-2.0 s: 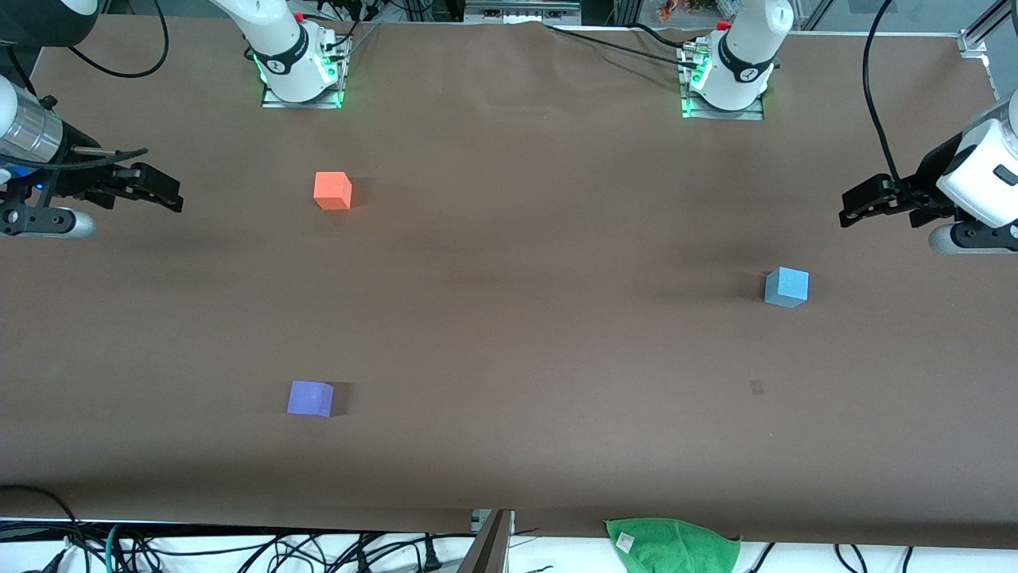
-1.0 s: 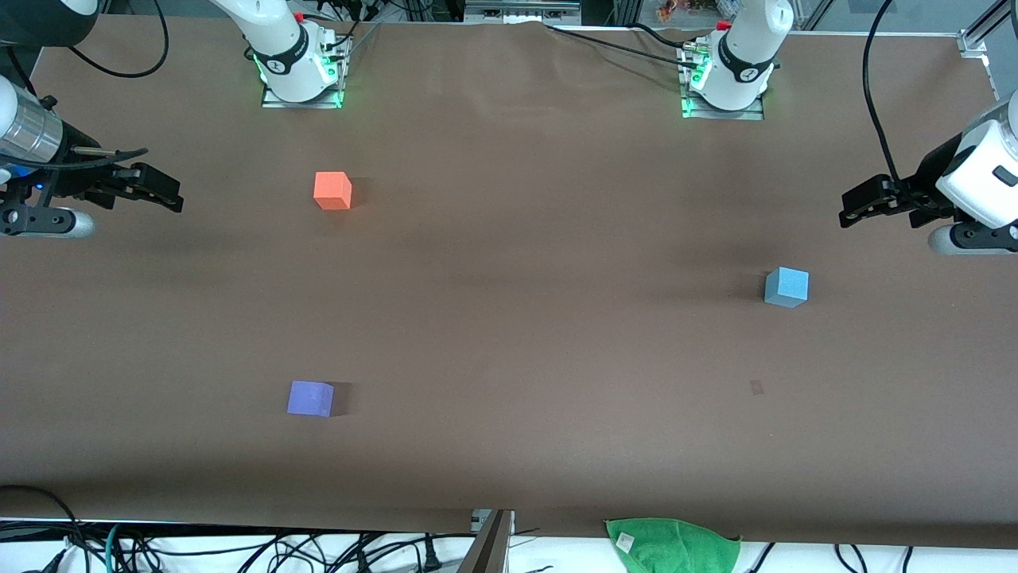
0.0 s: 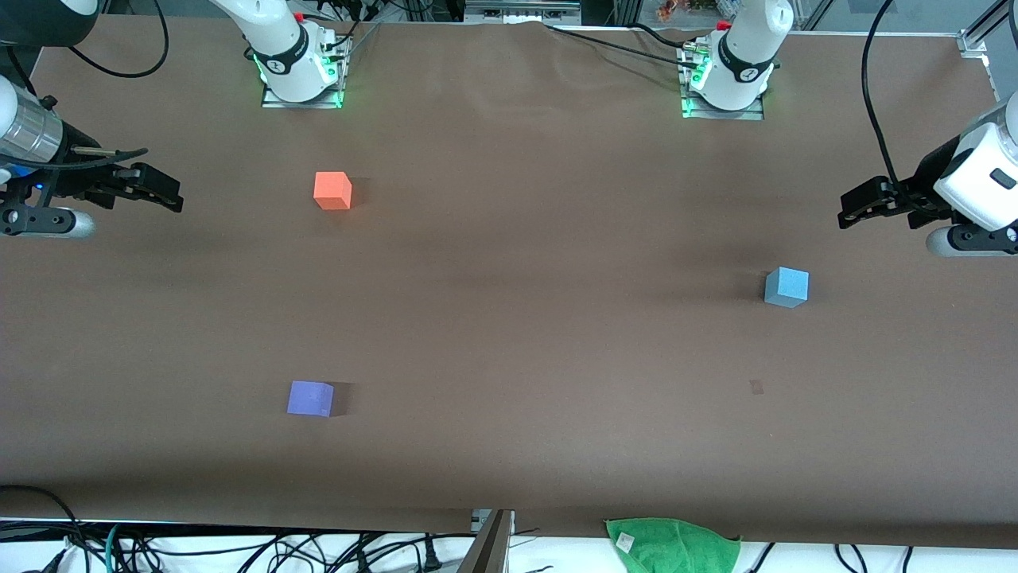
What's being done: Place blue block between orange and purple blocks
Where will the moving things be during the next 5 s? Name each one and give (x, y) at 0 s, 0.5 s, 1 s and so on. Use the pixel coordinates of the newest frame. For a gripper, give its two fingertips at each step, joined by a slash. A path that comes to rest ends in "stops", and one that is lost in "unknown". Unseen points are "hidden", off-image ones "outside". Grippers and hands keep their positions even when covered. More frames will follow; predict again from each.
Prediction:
robot's left gripper: (842, 221)/(906, 221) (841, 222)/(906, 222) (840, 221)/(904, 221) (839, 210)/(902, 209) (834, 220)/(892, 220) (832, 224)/(889, 223) (819, 250)/(870, 248) (789, 261)/(837, 261) (770, 262)/(814, 267) (768, 263)/(811, 271) (775, 267)/(818, 277)

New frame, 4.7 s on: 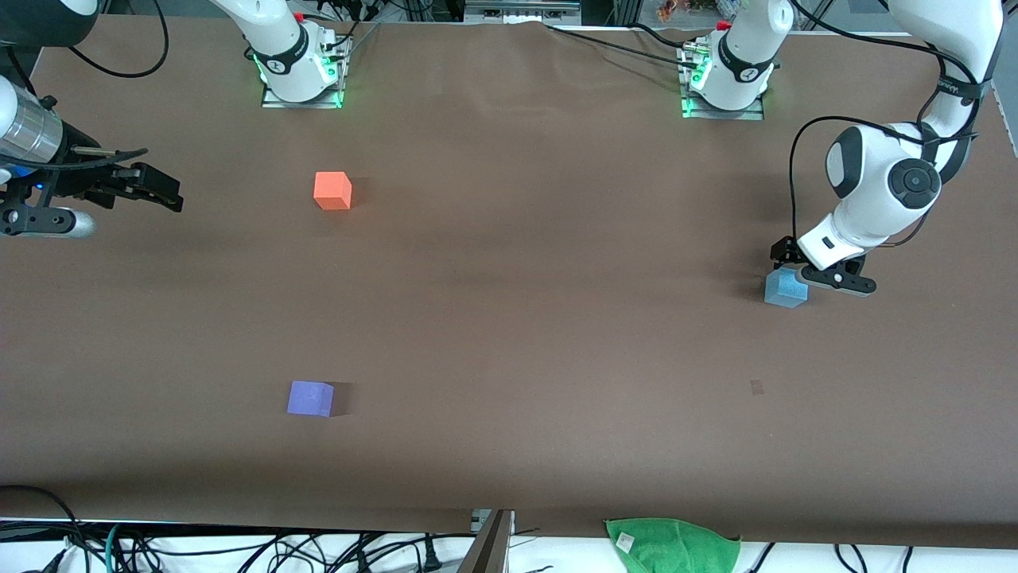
light blue block: (786, 286) (785, 286) (784, 286) (782, 290) (779, 296) (711, 310) (605, 304) (538, 301) (527, 304) stops
robot's left gripper: (777, 266)/(820, 275) (772, 268)/(814, 278) (766, 271)/(807, 281) (767, 276)/(795, 282) (765, 285)/(790, 290) (698, 297)/(722, 301) (591, 291)/(616, 292) (520, 289)/(544, 288) (506, 294)/(543, 289) (543, 305)/(589, 292) (670, 310)/(722, 294)
robot's right gripper: (116, 203)/(178, 206) (116, 202)/(177, 205) (115, 202)/(177, 205) (115, 202)/(177, 205) (115, 202)/(177, 205) (115, 202)/(176, 206) (115, 202)/(176, 206) (114, 202)/(175, 206) (113, 202)/(175, 206) (129, 204)/(190, 206) (217, 230)/(272, 225)

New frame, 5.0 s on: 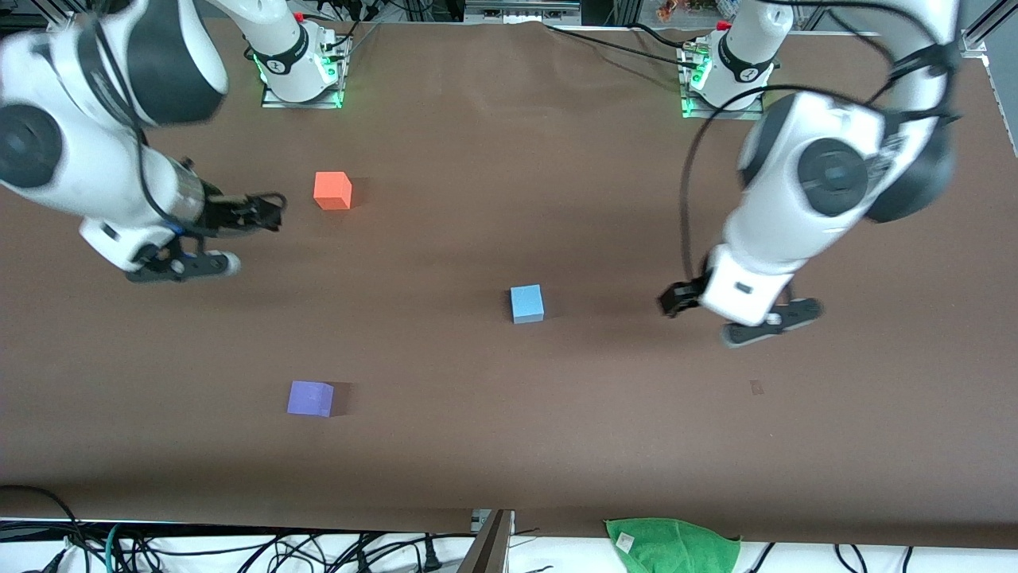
light blue block: (527, 304) (527, 304) (527, 304) (528, 304) (530, 303) (531, 302) (507, 312) (429, 322) (349, 318) (322, 306) (324, 296)
robot's left gripper: (676, 309)/(727, 293) (808, 258)/(869, 250) (888, 216)/(954, 218) (870, 201)/(934, 199) stops
robot's right gripper: (219, 232)/(275, 227) (267, 249)/(320, 240) (369, 274)/(419, 269) (475, 283)/(521, 287) (512, 295)/(553, 297) (516, 295)/(550, 294) (509, 304)/(532, 304) (416, 318)/(441, 316) (321, 308)/(346, 305) (309, 298)/(332, 296) (310, 290)/(332, 288)

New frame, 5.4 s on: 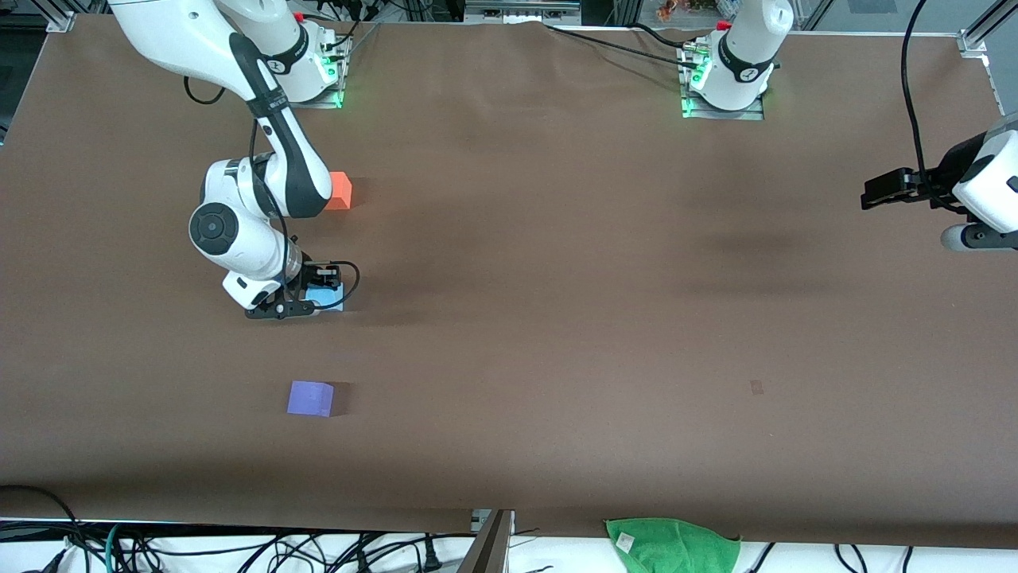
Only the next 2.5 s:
robot's right gripper: (311, 288)/(333, 286) (303, 286)/(340, 284) (279, 273)/(322, 271) (184, 223)/(238, 219) (143, 185)/(204, 181) (118, 170)/(180, 167)

